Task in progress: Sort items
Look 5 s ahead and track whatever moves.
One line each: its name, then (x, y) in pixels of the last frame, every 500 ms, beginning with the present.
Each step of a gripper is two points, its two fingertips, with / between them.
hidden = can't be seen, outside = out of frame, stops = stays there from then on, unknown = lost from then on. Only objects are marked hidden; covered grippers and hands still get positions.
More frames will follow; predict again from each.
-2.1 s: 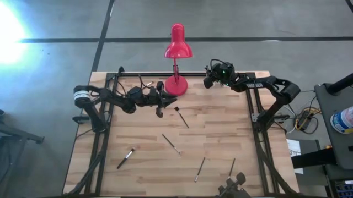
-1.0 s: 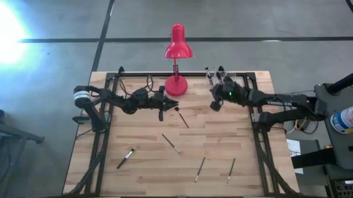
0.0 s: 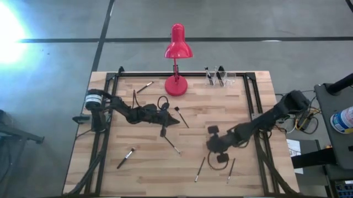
thin black brush with pale tip: (200, 169) (200, 169) (200, 169) (197, 154) (197, 137) (195, 127) (192, 124) (189, 123) (189, 123) (186, 116) (185, 114)
robot's left gripper: (180, 123)/(180, 123) (180, 123)/(180, 123) (180, 123)/(180, 123) (178, 119)/(178, 119) (173, 120)/(173, 121) (179, 118)/(179, 122) (183, 120)/(182, 123) (183, 120)/(182, 124) (185, 120)/(184, 122) (186, 114)/(186, 114) (186, 114)/(186, 114)
robot's right gripper: (208, 149)/(208, 146) (206, 160)/(203, 157) (205, 157)/(204, 156) (205, 150)/(205, 150) (201, 136)/(201, 136) (195, 125)/(195, 125) (188, 124)/(188, 124) (187, 123)/(187, 123) (187, 123)/(187, 123) (191, 118)/(192, 114) (187, 114)/(188, 109)

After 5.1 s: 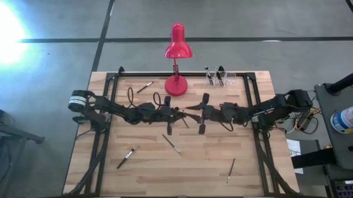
thin black brush with pale tip: (185, 114) (186, 114) (195, 94) (206, 73) (208, 70) (209, 73) stops
robot's left gripper: (186, 114)/(186, 115) (186, 114)/(186, 115) (183, 110)/(183, 114) (177, 109)/(177, 111) (177, 108)/(177, 110) (177, 108)/(177, 110) (177, 110)/(177, 112) (177, 120)/(177, 122) (175, 133)/(175, 133) (179, 144)/(178, 146) (179, 146)/(178, 149)
robot's right gripper: (186, 113)/(186, 108) (182, 113)/(182, 113) (192, 97)/(192, 97) (208, 66)/(208, 66) (207, 68)/(207, 68) (208, 68)/(208, 68) (208, 69)/(211, 67) (208, 79)/(208, 79) (211, 84)/(211, 84) stops

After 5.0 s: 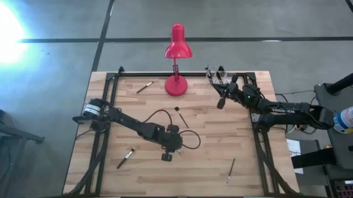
thin black brush with silver ferrule: (172, 144) hidden hidden hidden hidden hidden (184, 116) (194, 129) (207, 134) (215, 137) hidden
robot's left gripper: (179, 146)/(178, 149) (179, 150)/(179, 152) (180, 151)/(179, 154) (183, 151)/(183, 151) (188, 140)/(188, 140) (184, 112)/(184, 112) (182, 105)/(182, 105) (181, 118)/(181, 118) (180, 132)/(180, 132) stops
robot's right gripper: (212, 85)/(212, 85) (212, 85)/(212, 85) (212, 85)/(212, 85) (212, 85)/(212, 85) (212, 85)/(212, 85) (211, 86)/(211, 86) (202, 98)/(202, 97) (195, 106)/(195, 102) (205, 126)/(204, 121) (217, 136)/(215, 131) (226, 141)/(223, 136)

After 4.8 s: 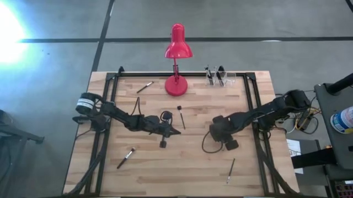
thin black brush with silver ferrule: hidden (244, 140) (249, 131) (251, 136) (251, 136) (250, 136) hidden hidden hidden hidden hidden
robot's right gripper: (222, 139)/(219, 135) (226, 139)/(224, 134) (240, 130)/(241, 126) (245, 126)/(245, 126) (249, 125)/(249, 125) (248, 126)/(248, 126) (251, 136)/(251, 136) (252, 142)/(252, 142) (242, 139)/(242, 139) (232, 134)/(232, 133) (226, 129)/(225, 126)

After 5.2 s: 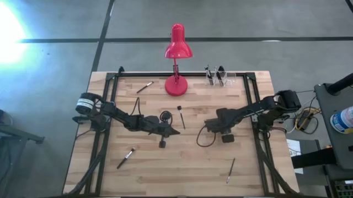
thin black brush with silver ferrule: hidden (227, 125) hidden hidden (214, 69) (212, 70) (212, 71) hidden hidden (212, 74) (212, 74)
robot's left gripper: (180, 134)/(180, 134) (180, 134)/(180, 134) (175, 123)/(175, 123) (173, 122)/(173, 122) stops
robot's right gripper: (223, 128)/(223, 125) (222, 128)/(222, 128) (208, 123)/(208, 122) (202, 92)/(202, 92) (214, 62)/(214, 62) (211, 64)/(211, 64) (211, 67)/(211, 67) (209, 67)/(212, 66) (208, 72)/(208, 71) (207, 61)/(207, 61) (208, 63)/(208, 63)

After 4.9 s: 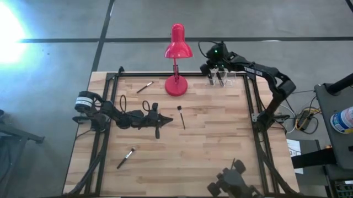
robot's left gripper: (173, 120)/(173, 120) (173, 120)/(173, 120) (173, 120)/(173, 120) (168, 104)/(168, 104) (176, 106)/(176, 106) (179, 109)/(180, 111) stops
robot's right gripper: (207, 62)/(207, 62) (207, 63)/(207, 63) (208, 68)/(208, 68) (211, 81)/(211, 81) (215, 82)/(215, 82) (215, 82)/(215, 82) (215, 83)/(215, 83) (213, 86)/(213, 86) (201, 109)/(201, 109) (190, 121)/(192, 118) (189, 123)/(190, 121)

